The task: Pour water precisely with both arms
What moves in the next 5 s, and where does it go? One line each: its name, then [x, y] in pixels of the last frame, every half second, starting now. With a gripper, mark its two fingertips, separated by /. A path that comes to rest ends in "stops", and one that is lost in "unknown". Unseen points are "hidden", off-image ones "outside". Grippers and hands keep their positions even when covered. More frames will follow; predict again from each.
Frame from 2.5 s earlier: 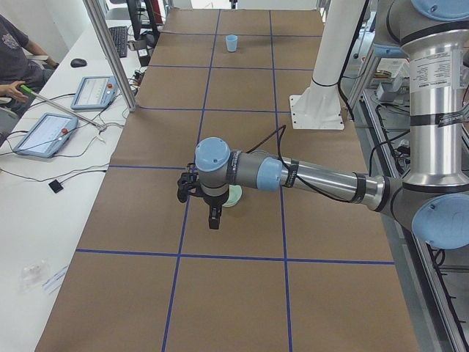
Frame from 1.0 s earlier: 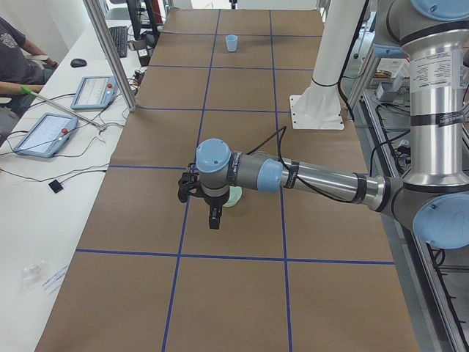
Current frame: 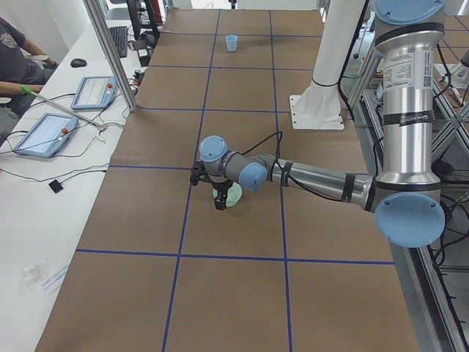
light green bowl: [228, 194] [228, 194] [228, 194] hidden hidden [224, 107] [231, 106] stops
robot's left gripper: [224, 207]/[230, 187] [222, 212]/[227, 192] [225, 213]/[229, 196] [220, 187]/[220, 186] [217, 139]/[217, 138] [227, 115]/[227, 115] [232, 114]/[232, 113] [233, 113]/[233, 112] [233, 116]/[233, 106] [229, 112]/[228, 98] [228, 110]/[227, 95]
robot's right gripper: [234, 9]/[231, 3] [234, 9]/[231, 3] [234, 9]/[231, 3] [234, 9]/[230, 3] [233, 10]/[229, 4] [232, 11]/[229, 5] [232, 11]/[228, 6] [232, 11]/[228, 6] [232, 12]/[228, 6] [231, 15]/[226, 10] [229, 20]/[224, 15]

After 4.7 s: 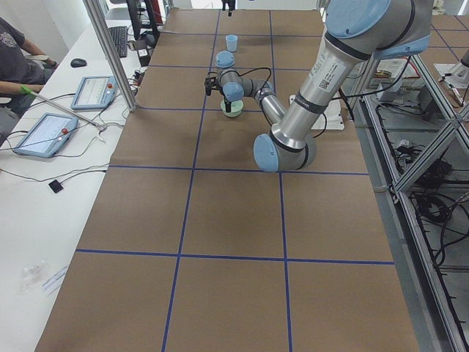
robot's right gripper: [230, 17]/[224, 12] [230, 20]/[225, 16] [234, 19]/[230, 16] [237, 21]/[232, 18] [241, 27]/[235, 24] [243, 32]/[236, 29] [242, 36]/[236, 33] [242, 41]/[235, 37] [240, 42]/[234, 38] stops

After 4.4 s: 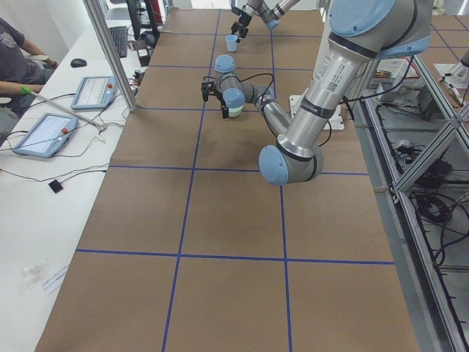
light blue cup: [232, 43] [232, 43] [232, 43] [232, 43] [231, 43] [228, 44] [225, 47] [221, 58] [222, 68] [228, 78] [231, 84]
robot's left gripper: [225, 118]/[223, 103] [225, 118]/[223, 103] [225, 118]/[223, 103] [225, 118]/[223, 103] [224, 118]/[223, 103] [224, 117]/[223, 103] [221, 119]/[220, 104] [214, 129]/[213, 113] [207, 142]/[207, 126] [206, 149]/[206, 132] [206, 149]/[206, 133]
robot's right gripper: [238, 42]/[232, 38] [237, 43]/[231, 39] [236, 44]/[230, 40] [235, 45]/[229, 40] [234, 45]/[229, 40] [231, 46]/[226, 42] [219, 47]/[214, 44] [215, 61]/[211, 55] [229, 76]/[224, 67] [234, 86]/[228, 76] [232, 92]/[226, 82]

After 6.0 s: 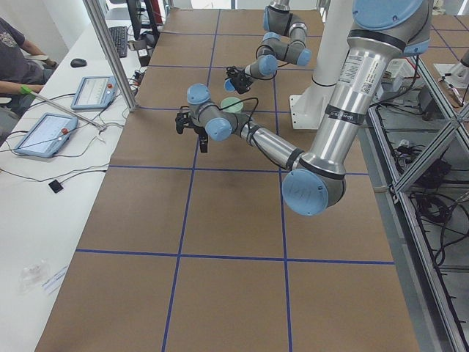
light blue cup: [231, 85] [232, 87] [233, 89] [233, 87] [234, 84] [234, 81] [231, 71] [229, 61] [226, 52] [223, 45] [223, 41]
robot's left gripper: [205, 152]/[205, 135] [203, 153]/[204, 136] [202, 156]/[202, 139] [202, 156]/[202, 139] [201, 156]/[202, 139] [201, 154]/[201, 137] [201, 149]/[202, 132] [202, 148]/[202, 131] [202, 147]/[202, 130] [203, 145]/[203, 127] [203, 143]/[203, 126]
robot's right gripper: [233, 88]/[226, 78] [234, 89]/[226, 80] [235, 91]/[228, 82] [236, 90]/[228, 82] [235, 90]/[228, 81] [235, 86]/[230, 74] [233, 83]/[230, 72] [229, 66]/[228, 57] [225, 56]/[224, 50] [222, 46]/[222, 41] [223, 40]/[223, 35]

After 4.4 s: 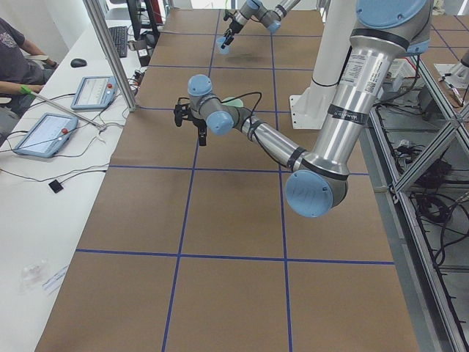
robot's right gripper: [223, 48]/[222, 43] [222, 41]/[223, 35] [223, 41]/[224, 37] [220, 43]/[221, 38] [219, 44]/[220, 40] [219, 45]/[220, 40] [220, 45]/[221, 39] [224, 43]/[224, 38] [231, 40]/[231, 35] [235, 39]/[234, 35] [228, 27]/[227, 23]

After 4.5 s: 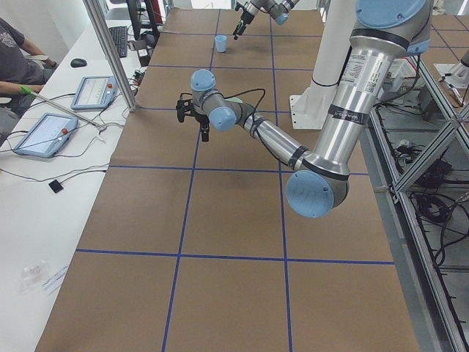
robot's left gripper: [205, 141]/[205, 124] [206, 145]/[205, 128] [203, 157]/[205, 139] [214, 132]/[213, 117] [226, 118]/[225, 104] [233, 120]/[232, 108] [234, 121]/[234, 110] [233, 114]/[233, 114] [221, 120]/[221, 120] [215, 160]/[215, 159] [214, 195]/[214, 195]
robot's right gripper: [235, 39]/[234, 35] [228, 26]/[227, 22] [224, 16]/[223, 10] [224, 11]/[222, 5] [221, 5]/outside stops

